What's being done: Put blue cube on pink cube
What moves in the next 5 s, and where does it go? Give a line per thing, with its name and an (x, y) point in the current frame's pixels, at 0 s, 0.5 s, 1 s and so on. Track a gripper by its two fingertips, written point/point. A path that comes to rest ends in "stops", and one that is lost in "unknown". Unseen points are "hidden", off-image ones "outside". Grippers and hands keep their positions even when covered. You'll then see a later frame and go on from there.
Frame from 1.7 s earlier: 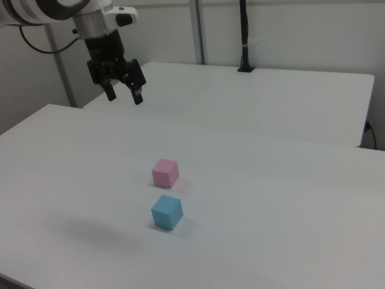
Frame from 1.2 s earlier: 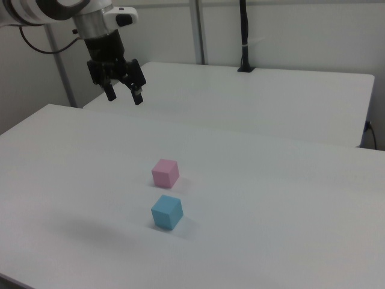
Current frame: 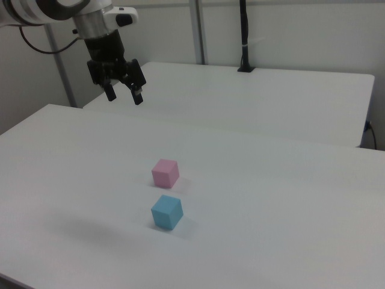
blue cube: (167, 213) (167, 213) (167, 213) (167, 213) (167, 213) (167, 213) (167, 213) (167, 213) (167, 210) (162, 191) (157, 172)
gripper: (139, 103)/(114, 100) (140, 104)/(115, 101) (145, 105)/(118, 103) (161, 125)/(132, 123) (169, 154)/(140, 151) (167, 180)/(139, 174) (171, 200)/(144, 194) (175, 208)/(150, 201) (176, 213)/(154, 207) (173, 203)/(159, 198) (164, 175)/(149, 169)

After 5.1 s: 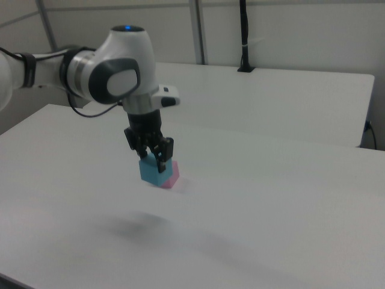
blue cube: (156, 169) (152, 150) (148, 130) (145, 119) (147, 130) (152, 138) (158, 144) (161, 153) (161, 155) (162, 157) (162, 158)
gripper: (163, 172)/(148, 166) (152, 135)/(137, 130) (147, 118)/(132, 114) (151, 121)/(137, 117) (151, 133)/(138, 129) (159, 138)/(146, 135) (163, 145)/(150, 142) (165, 153)/(153, 151) (168, 154)/(153, 152) (171, 153)/(150, 150) (176, 139)/(155, 135)

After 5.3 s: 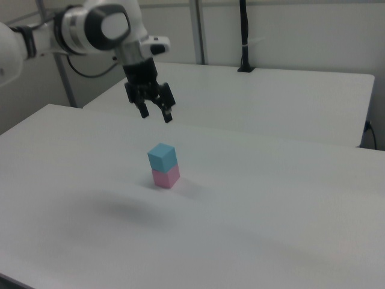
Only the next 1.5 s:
gripper: (169, 122)/(148, 118) (151, 105)/(128, 99) (143, 100)/(118, 96) (143, 103)/(117, 100)

